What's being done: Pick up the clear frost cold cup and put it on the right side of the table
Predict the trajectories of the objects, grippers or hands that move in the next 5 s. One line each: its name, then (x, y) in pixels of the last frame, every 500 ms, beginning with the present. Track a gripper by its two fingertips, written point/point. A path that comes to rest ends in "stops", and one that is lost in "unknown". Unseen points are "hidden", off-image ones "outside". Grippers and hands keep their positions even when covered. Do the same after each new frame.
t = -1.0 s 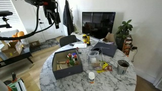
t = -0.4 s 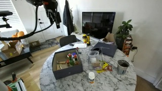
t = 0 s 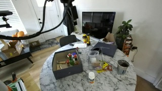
clear frosted plastic cup: (94, 59) (94, 59) (94, 59) (94, 59) (94, 59) (94, 59) (94, 59) (94, 55) (96, 49) (101, 62) (103, 64)
gripper: (76, 25)/(71, 21) (89, 24)/(84, 19) (88, 29)/(84, 24) (89, 50)/(87, 45) (90, 57)/(88, 53) (96, 57)/(94, 53) (94, 56)/(94, 55) (94, 53)/(93, 53) (97, 43)/(97, 43) (97, 64)/(97, 64) (100, 66)/(100, 65)

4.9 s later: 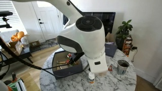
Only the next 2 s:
clear frosted plastic cup: (103, 65) (105, 60) (106, 63) (105, 69) (102, 72)
gripper: (97, 68)/(98, 67) (102, 61)/(103, 60) (102, 66)/(102, 65) (101, 70)/(101, 69) (100, 67)/(103, 62)

